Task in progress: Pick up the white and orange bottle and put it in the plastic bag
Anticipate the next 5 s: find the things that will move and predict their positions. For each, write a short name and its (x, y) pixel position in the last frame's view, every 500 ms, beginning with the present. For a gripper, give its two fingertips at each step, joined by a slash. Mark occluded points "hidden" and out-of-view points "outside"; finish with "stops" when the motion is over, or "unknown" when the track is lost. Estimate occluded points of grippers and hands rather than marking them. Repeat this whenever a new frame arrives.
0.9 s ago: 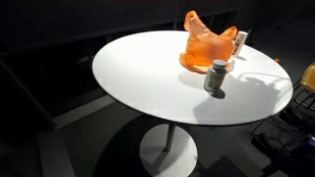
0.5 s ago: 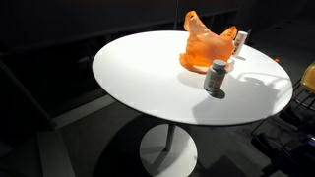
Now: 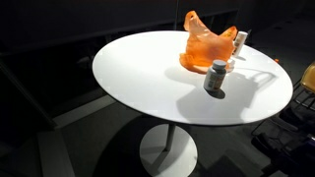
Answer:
white and orange bottle: (216, 76) (216, 76) (216, 76) (216, 76) (216, 76) (214, 75) (217, 52) (224, 21) (226, 8) (221, 17) (216, 25)
black robot gripper: outside outside outside (215, 57)/(224, 47) (214, 68)/(223, 60) (214, 68)/(220, 64) (216, 43)/(223, 41) (222, 14)/(230, 13) outside (221, 7)/(228, 7) (216, 15)/(223, 16)

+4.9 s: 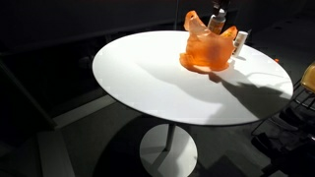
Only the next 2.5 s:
white and orange bottle: (217, 24) (213, 37) hidden hidden hidden hidden
black robot gripper: (216, 14)/(223, 14) (213, 25)/(220, 27) (213, 34)/(220, 36) (214, 42)/(220, 44) (206, 32)/(222, 39) (219, 17)/(234, 19)

